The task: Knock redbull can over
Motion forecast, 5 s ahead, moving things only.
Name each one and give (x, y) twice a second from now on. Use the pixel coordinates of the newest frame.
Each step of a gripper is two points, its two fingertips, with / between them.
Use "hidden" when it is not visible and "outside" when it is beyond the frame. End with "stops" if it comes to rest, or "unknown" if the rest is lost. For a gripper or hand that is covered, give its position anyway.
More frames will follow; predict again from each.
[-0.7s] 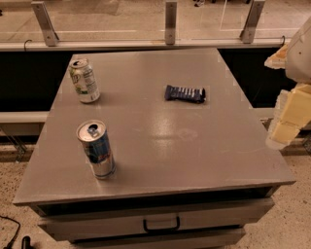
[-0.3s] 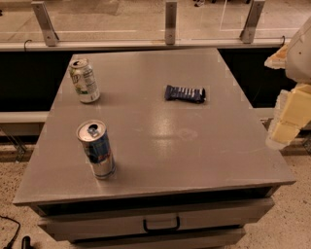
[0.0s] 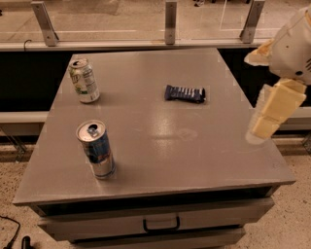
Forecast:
blue and silver Red Bull can: (97, 150) (97, 150) (97, 150) (97, 150) (97, 150) (97, 150) (97, 150) (98, 147) (108, 133) (122, 123) (138, 124)
robot gripper with yellow fingers: (253, 141)/(246, 59) (204, 137)/(201, 55) (156, 144)/(155, 61) (117, 156)/(116, 73) (91, 172)/(89, 86) (90, 168)/(88, 99) (89, 163)/(87, 113) (89, 156)/(87, 121) (98, 140)/(97, 108) (111, 129)/(110, 99) (129, 132)/(124, 105)

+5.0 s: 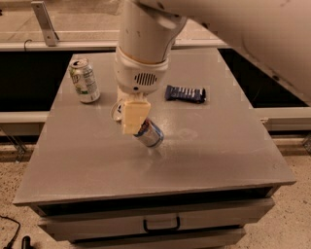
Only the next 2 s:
blue and silver Red Bull can: (138, 124) (148, 122) (153, 124) (156, 127) (157, 127)
robot gripper with yellow fingers: (129, 132)/(124, 105) (139, 131)/(134, 106) (145, 134)/(139, 110) (147, 138)/(141, 114) (148, 142)/(142, 116)

